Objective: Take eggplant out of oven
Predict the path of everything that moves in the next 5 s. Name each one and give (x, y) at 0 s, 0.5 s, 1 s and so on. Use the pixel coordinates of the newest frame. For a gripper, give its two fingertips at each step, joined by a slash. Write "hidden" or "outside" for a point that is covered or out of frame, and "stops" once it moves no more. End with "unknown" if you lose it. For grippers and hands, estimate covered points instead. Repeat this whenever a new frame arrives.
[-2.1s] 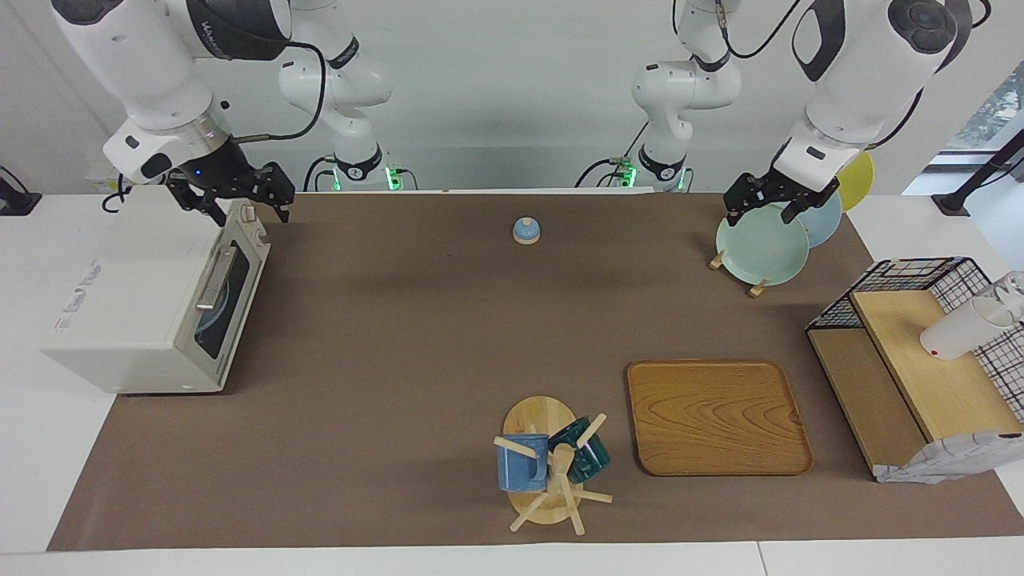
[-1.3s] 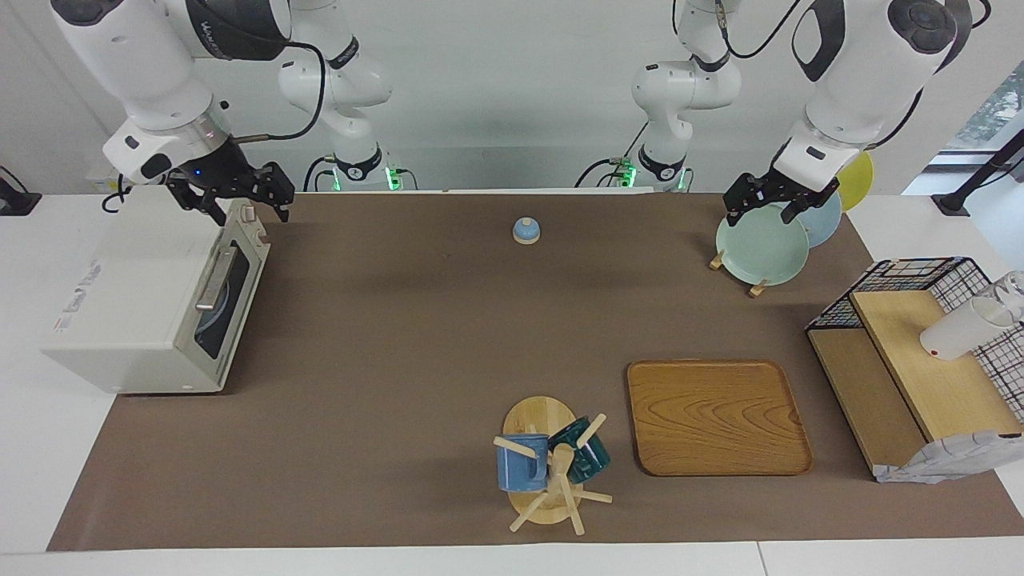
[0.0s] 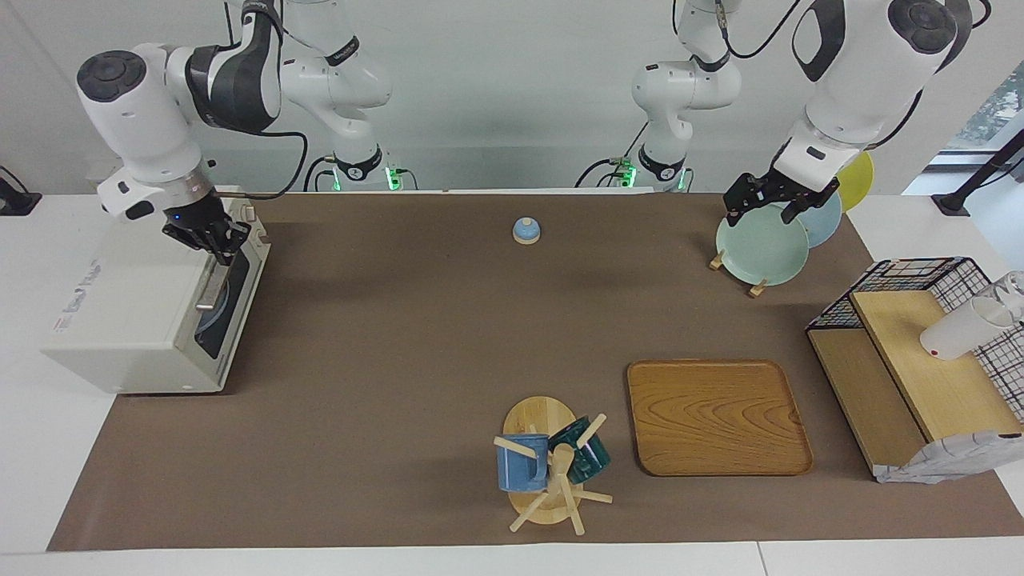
oven door with glass window: (229, 306) (229, 306) (229, 306) (229, 306) (233, 307) (247, 312) (264, 317) (275, 322) stops
robot's right gripper: (226, 262)/(227, 262) (223, 267)/(224, 267) (220, 269)/(220, 269) (221, 271)/(221, 271) (237, 274)/(237, 274) (275, 288)/(275, 288) (307, 312)/(307, 312) (321, 327)/(321, 327) (324, 334)/(325, 334) (333, 331)/(341, 332) (293, 317)/(315, 320)

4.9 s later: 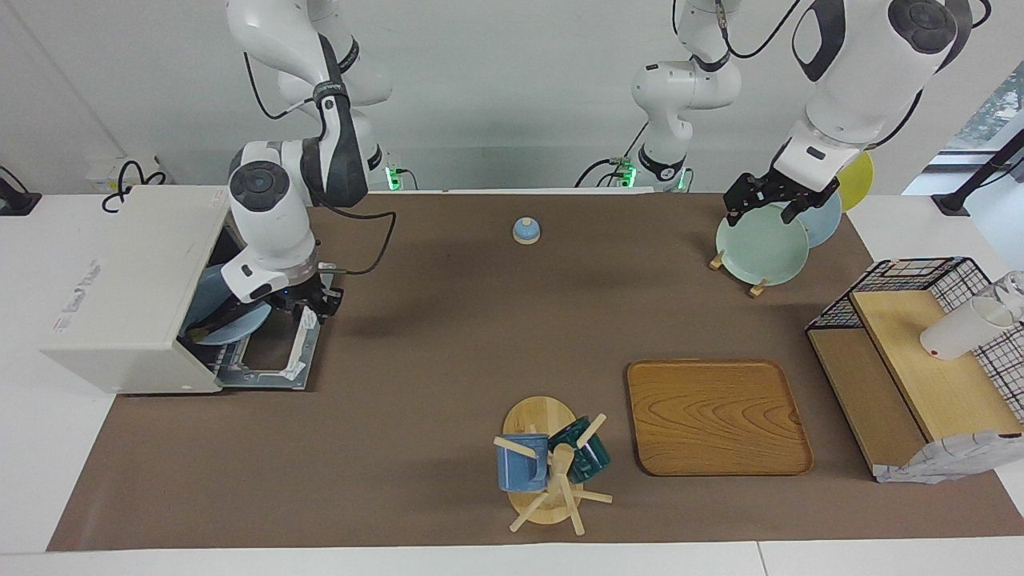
light blue plate: (222, 304) (222, 304) (222, 304) (222, 304) (222, 304) (222, 305) (222, 306) (255, 308) (349, 292) (446, 283) (530, 295)
dark purple eggplant: (222, 312) (222, 312) (222, 312) (222, 312) (222, 312) (223, 312) (224, 314) (261, 312) (357, 296) (454, 287) (539, 297)
robot's right gripper: (299, 319)/(321, 321) (258, 315)/(280, 317) (261, 316)/(280, 316) (262, 313)/(281, 314) (260, 310)/(280, 310) (254, 307)/(274, 308) (266, 309)/(272, 309) (292, 298)/(293, 298) (392, 281)/(394, 281) (492, 263)/(493, 263) (572, 283)/(573, 283)

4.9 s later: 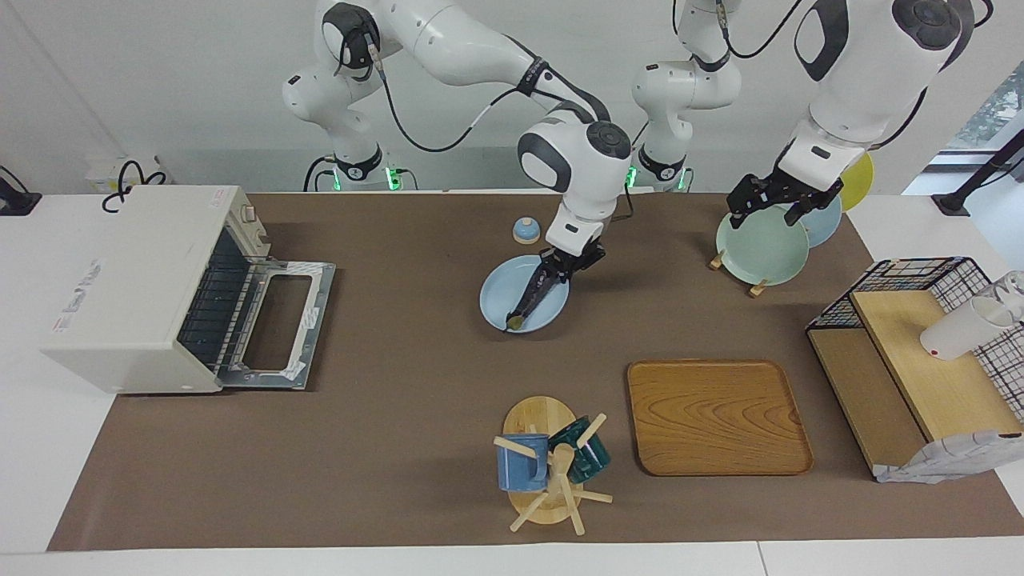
oven door with glass window: (278, 325) (278, 325) (278, 325) (278, 325) (278, 325) (278, 325) (278, 325) (278, 325) (278, 324) (270, 320) (246, 312)
light blue plate: (525, 294) (546, 299) stops
dark purple eggplant: (534, 296) (554, 299) stops
robot's left gripper: (738, 224)/(788, 220) (744, 225)/(794, 221) (747, 229)/(797, 224) (696, 246)/(747, 248) (586, 280)/(632, 291) (558, 291)/(599, 307) (549, 293)/(587, 310) (545, 291)/(581, 308) (544, 291)/(578, 307) (547, 294)/(574, 307) (553, 298)/(568, 305)
robot's right gripper: (563, 282)/(564, 282) (584, 291)/(586, 291) (569, 297)/(584, 295) (481, 283)/(481, 283) (390, 318)/(390, 318) (359, 327)/(360, 327) (349, 326)/(350, 326) (332, 329)/(332, 329) (325, 328)/(325, 328) (319, 321)/(320, 320) (269, 290)/(270, 290)

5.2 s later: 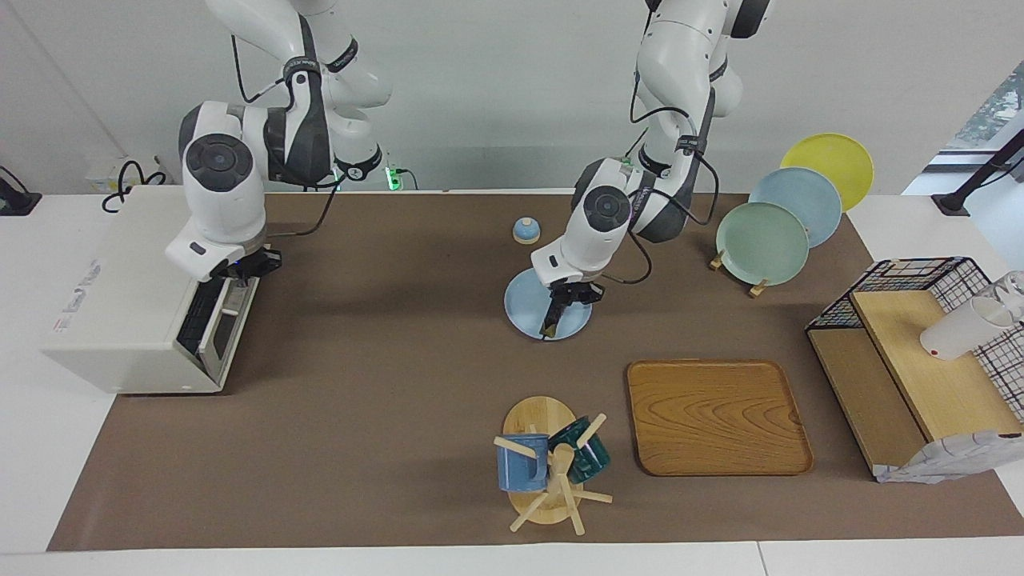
dark purple eggplant: (557, 307) (599, 315) (652, 340) (693, 365) (718, 388) (730, 409) (732, 415) stops
robot's left gripper: (553, 296)/(569, 303) (593, 302)/(610, 308) (644, 326)/(662, 329) (682, 346)/(700, 347) (706, 370)/(724, 370) (713, 394)/(731, 393) (715, 399)/(737, 398) (729, 362)/(774, 358) (755, 263)/(803, 260) (746, 216)/(794, 211) (736, 208)/(785, 204)
robot's right gripper: (240, 282)/(241, 282) (216, 264)/(216, 264) (231, 239)/(231, 239) (226, 238)/(256, 235) (221, 230)/(282, 223) (219, 229)/(279, 224) (208, 228)/(268, 225) stops

